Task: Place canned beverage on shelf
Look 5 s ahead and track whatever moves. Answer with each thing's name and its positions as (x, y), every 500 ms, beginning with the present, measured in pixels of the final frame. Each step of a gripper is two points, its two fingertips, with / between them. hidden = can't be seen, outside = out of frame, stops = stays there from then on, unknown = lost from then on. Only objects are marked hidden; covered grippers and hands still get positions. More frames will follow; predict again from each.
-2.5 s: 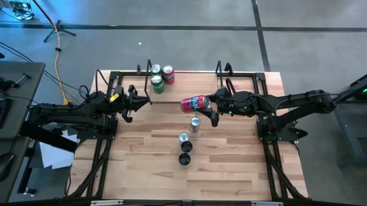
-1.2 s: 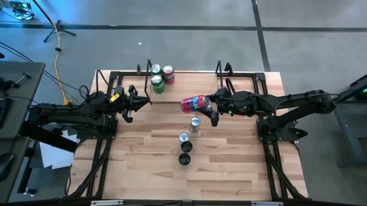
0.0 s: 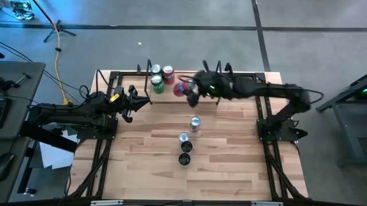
robot's right gripper: (183, 90)/(190, 83) (179, 86)/(187, 81) (182, 91)/(192, 85) (181, 90)/(191, 84) (182, 85)/(191, 78) (189, 84)/(197, 75) (191, 85)/(201, 81) (183, 89)/(195, 87) (181, 90)/(193, 89) (179, 89)/(191, 87) (180, 89)/(189, 86)

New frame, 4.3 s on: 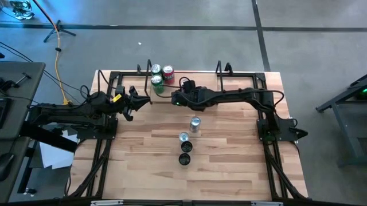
robot's right gripper: (180, 89)/(192, 88) (179, 89)/(190, 86) (182, 89)/(188, 86) (186, 95)/(187, 94) (196, 102)/(200, 99) (183, 105)/(190, 98) (170, 104)/(178, 96) (180, 96)/(192, 91) (174, 89)/(187, 86) (174, 84)/(188, 82) (175, 80)/(188, 79)

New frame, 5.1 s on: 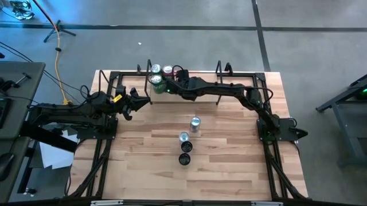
red soda can: (178, 80) (177, 79) (177, 79) (177, 79) hidden (181, 92) stops
robot's right gripper: (175, 79)/(188, 78) (175, 84)/(187, 83) (175, 83)/(188, 81) (177, 84)/(186, 81) (180, 84)/(187, 78) (181, 90)/(186, 83) (178, 93)/(182, 84) (180, 91)/(183, 82) stops

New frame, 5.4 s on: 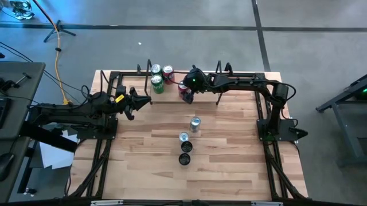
robot's right gripper: (181, 93)/(186, 84) (183, 92)/(190, 81) (191, 98)/(196, 86) (197, 106)/(202, 94) (194, 110)/(202, 101) (190, 113)/(198, 106) (184, 106)/(194, 97) (174, 99)/(189, 98) (175, 95)/(190, 94) (177, 91)/(191, 90) (178, 86)/(192, 86)

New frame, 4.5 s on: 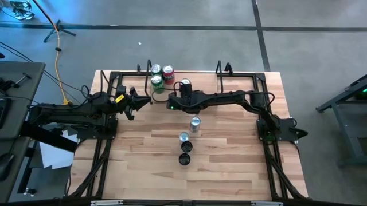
robot's right gripper: (177, 91)/(191, 90) (178, 86)/(192, 86) (176, 85)/(189, 84) stops

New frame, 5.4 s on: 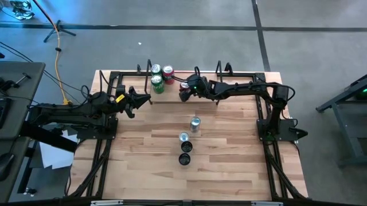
red soda can: (185, 89) (185, 89) (185, 89) (185, 89) (185, 89) (182, 89) (179, 89) (177, 89) (175, 89) stops
robot's right gripper: (180, 90)/(189, 84) (181, 94)/(190, 86) (193, 100)/(201, 90) (194, 102)/(202, 91) (199, 88)/(199, 87) (196, 87)/(196, 87) (188, 90)/(188, 90) (182, 90)/(182, 90) (184, 92)/(184, 92) (178, 102)/(178, 102) (179, 97)/(179, 97)

